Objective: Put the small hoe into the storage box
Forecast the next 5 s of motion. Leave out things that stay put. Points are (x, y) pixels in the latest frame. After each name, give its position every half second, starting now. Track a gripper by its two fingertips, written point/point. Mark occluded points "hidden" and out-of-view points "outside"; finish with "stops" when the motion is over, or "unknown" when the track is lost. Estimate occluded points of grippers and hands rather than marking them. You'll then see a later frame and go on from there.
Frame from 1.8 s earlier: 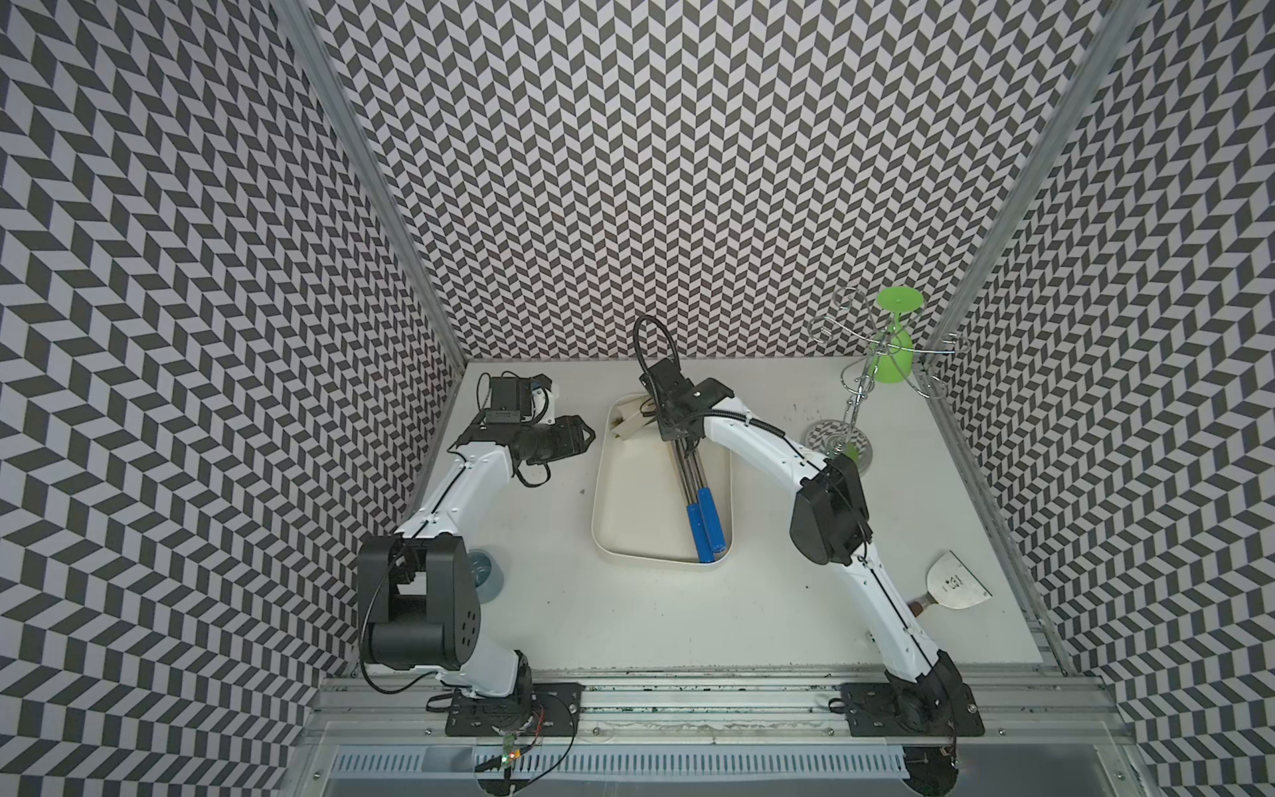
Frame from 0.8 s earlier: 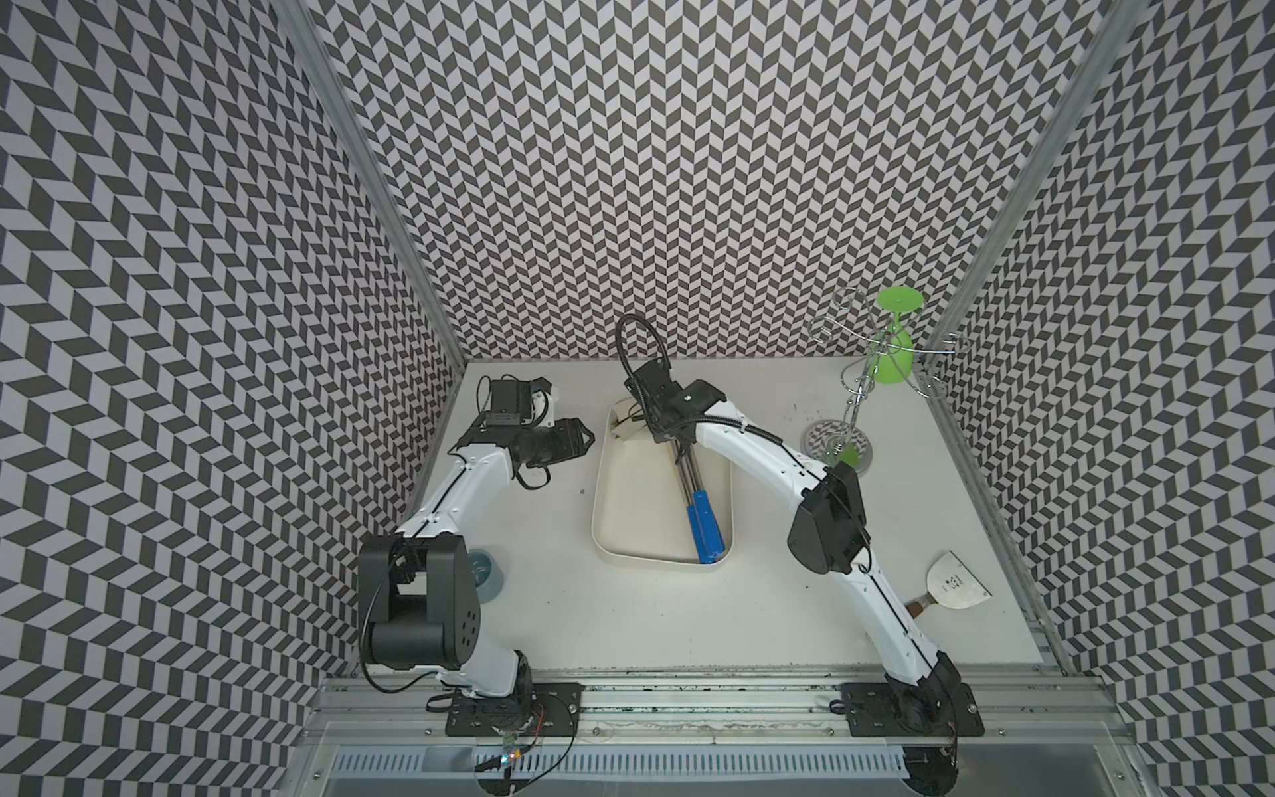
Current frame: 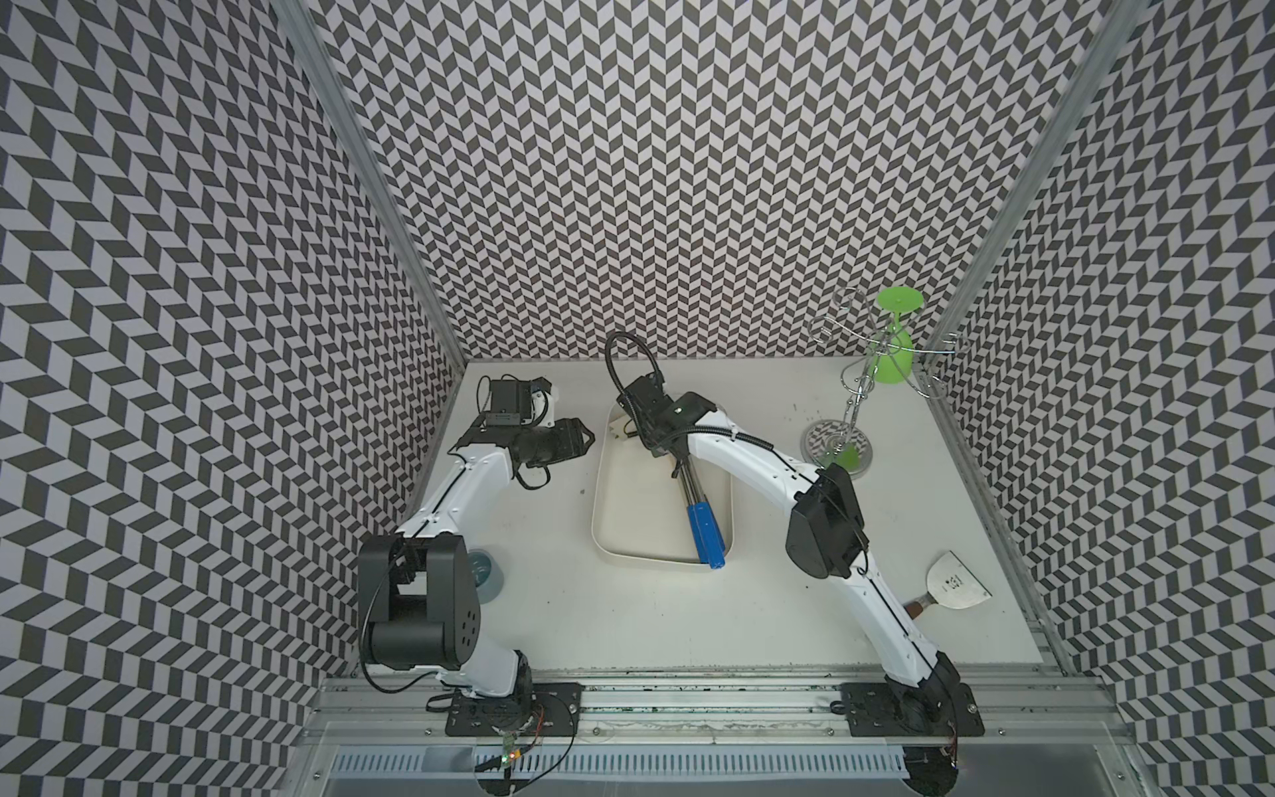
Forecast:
robot's right gripper: (674, 430)/(683, 427) (668, 432)/(677, 429) (668, 432)/(682, 427) (664, 425)/(681, 421) (673, 404)/(689, 403) (659, 433)/(673, 431) (656, 432)/(665, 430) (653, 425)/(662, 423) (650, 427)/(659, 426) (657, 434)/(677, 433) (668, 480)/(689, 474)

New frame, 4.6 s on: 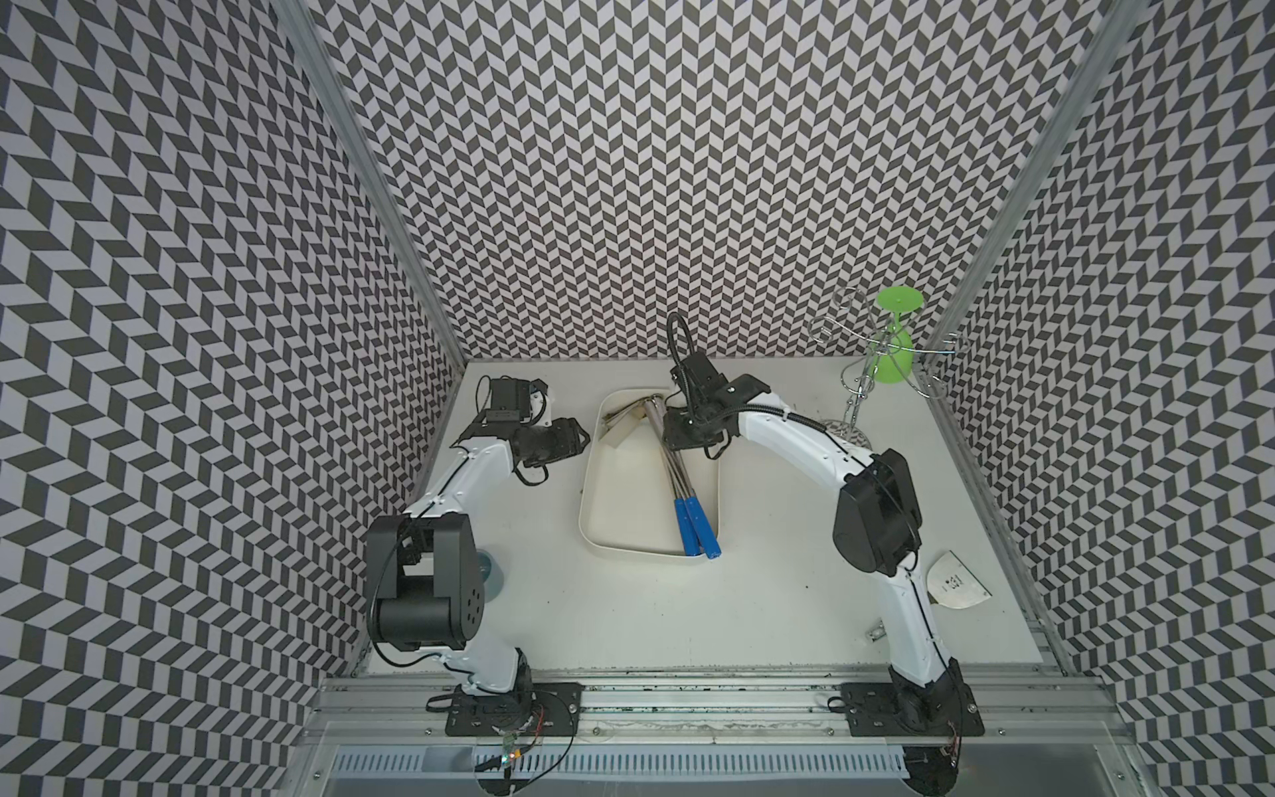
cream storage box: (649, 472) (649, 472) (647, 472) (634, 468) (627, 466) (625, 466) (618, 464) (624, 463) (630, 461) stops
small hoe with blue handle: (673, 472) (673, 474) (671, 466) (658, 462) (654, 458) (655, 457) (646, 462) (651, 458) (656, 454) (660, 449) (664, 445)
small hoe with blue handle: (661, 472) (661, 472) (657, 470) (645, 466) (641, 464) (639, 464) (632, 462) (637, 461) (642, 459) stops
robot's left gripper: (563, 447)/(588, 438) (563, 447)/(588, 438) (562, 446)/(587, 438) (562, 446)/(587, 437) (562, 446)/(587, 437) (563, 446)/(588, 437) (563, 447)/(588, 439) (544, 443)/(572, 438) (578, 473)/(579, 473) stops
robot's right gripper: (663, 441)/(684, 439) (665, 484)/(685, 477) (669, 470)/(678, 468) (654, 465)/(663, 464) (651, 463)/(660, 462) (650, 461)/(659, 460) (639, 471)/(650, 470) (644, 465)/(652, 465) (650, 457)/(658, 457) (655, 445)/(663, 447) (662, 449)/(669, 450)

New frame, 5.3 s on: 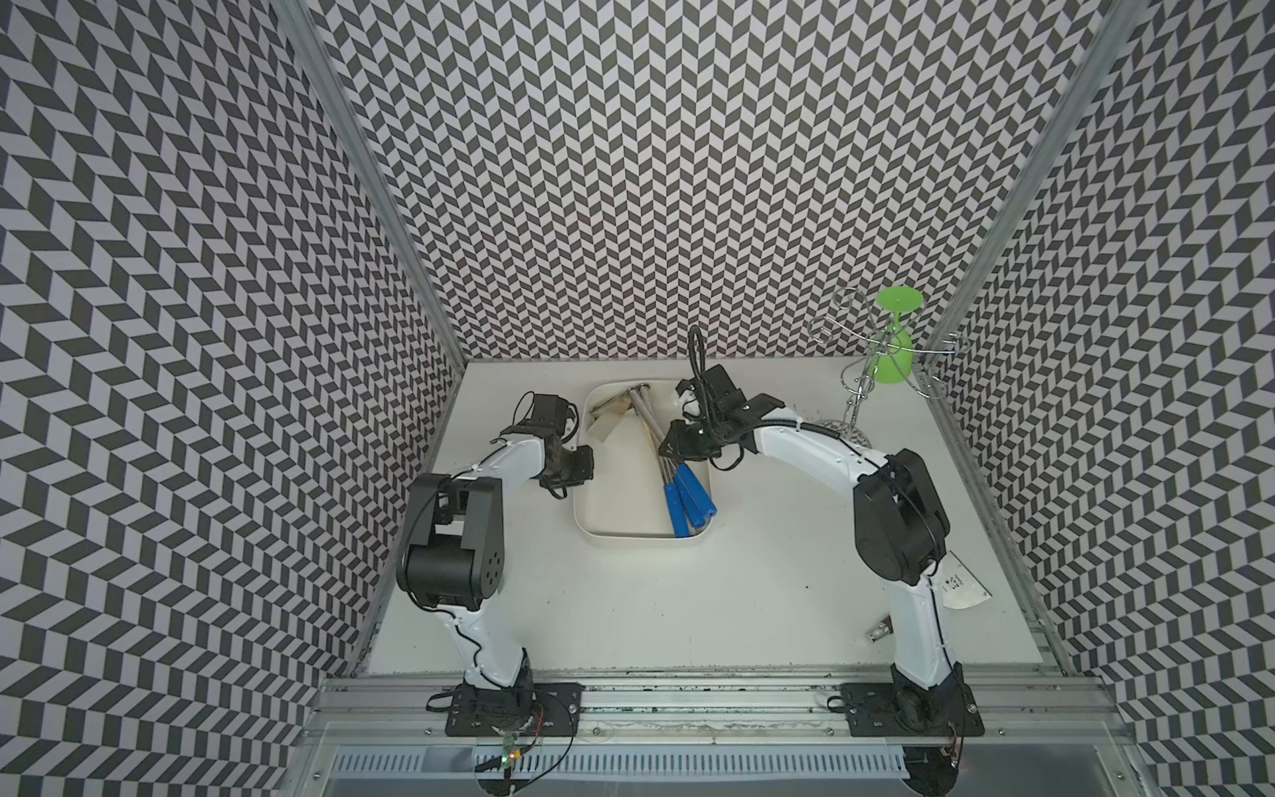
robot's left gripper: (587, 477)/(588, 477) (587, 477)/(589, 477) (588, 477)/(589, 477) (587, 477)/(589, 477) (588, 477)/(589, 477) (589, 478)/(590, 478) (589, 478)/(590, 478) (589, 478)/(590, 478) (589, 478)/(590, 478) (590, 478)/(592, 478) (613, 472)/(615, 472)
robot's right gripper: (660, 451)/(669, 452) (652, 444)/(667, 442) (648, 437)/(662, 434) (653, 435)/(662, 433) (651, 434)/(661, 433) (645, 436)/(662, 434) (655, 395)/(674, 395) (640, 421)/(658, 420) (646, 425)/(654, 424) (647, 420)/(668, 418) (701, 374)/(724, 375)

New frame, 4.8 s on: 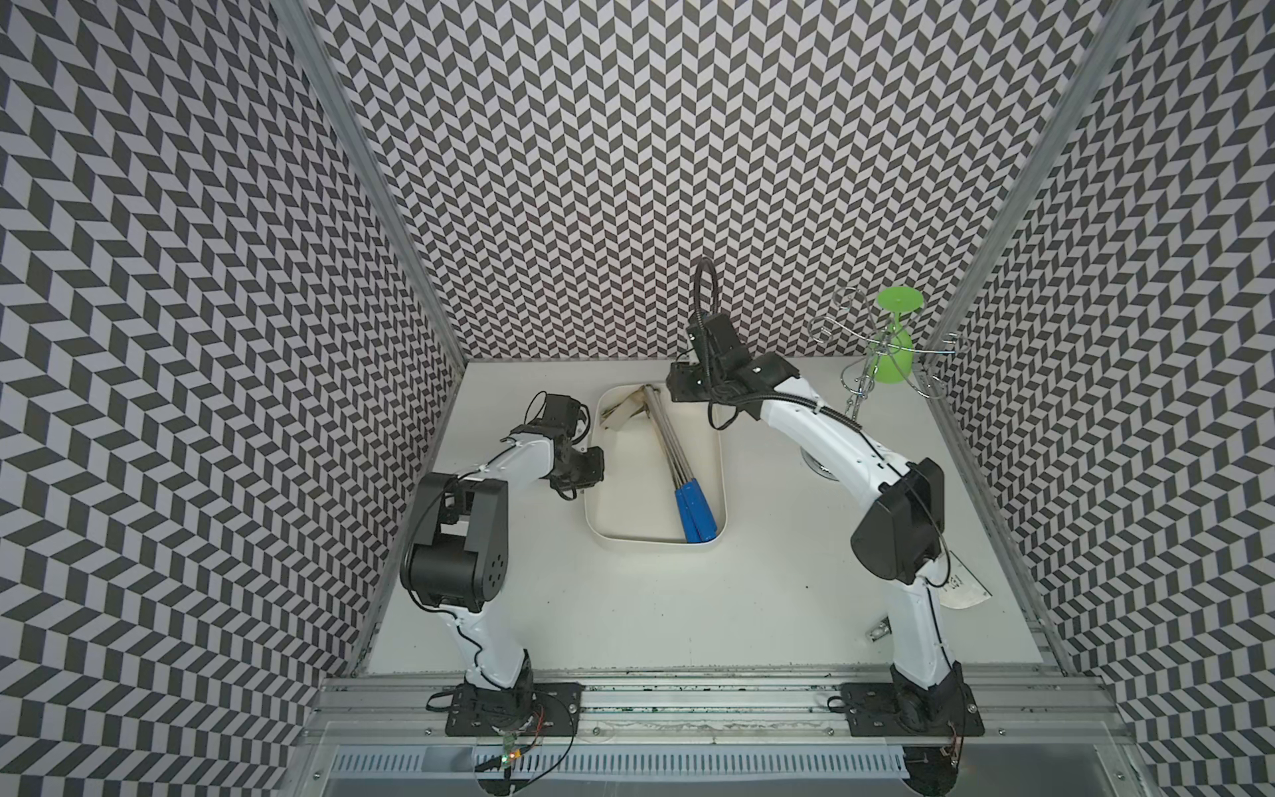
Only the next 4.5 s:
cream storage box: (655, 464) (677, 462) stops
small hoe with blue handle: (673, 460) (695, 458) stops
robot's left gripper: (598, 479)/(600, 478) (622, 469)/(625, 468) (619, 470)/(639, 465) (577, 416)/(610, 411) (521, 450)/(558, 442) (477, 483)/(516, 465) (475, 480)/(512, 464) (505, 469)/(554, 461) stops
robot's right gripper: (670, 381)/(692, 380) (706, 402)/(728, 402) (709, 391)/(732, 391) (724, 432)/(771, 427) (767, 476)/(816, 463) (811, 458)/(863, 456) (842, 458)/(893, 463) (842, 453)/(893, 457) (843, 450)/(894, 455) (836, 461)/(886, 461)

